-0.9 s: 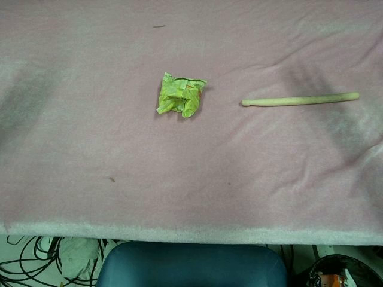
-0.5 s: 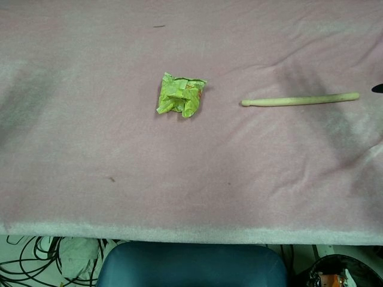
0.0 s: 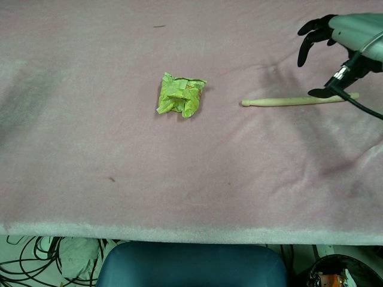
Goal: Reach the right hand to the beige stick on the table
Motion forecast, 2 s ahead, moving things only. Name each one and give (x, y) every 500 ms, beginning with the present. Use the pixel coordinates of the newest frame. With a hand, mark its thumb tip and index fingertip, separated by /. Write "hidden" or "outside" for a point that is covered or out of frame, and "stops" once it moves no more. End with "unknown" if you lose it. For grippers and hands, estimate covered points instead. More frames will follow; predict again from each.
beige wooden drumstick: (300, 100) (300, 100) (300, 100) (304, 82) (306, 71)
right robot hand: (309, 93)/(300, 65) (296, 102)/(289, 81) (292, 109)/(287, 93) (296, 90)/(293, 76) (299, 78)/(297, 65)

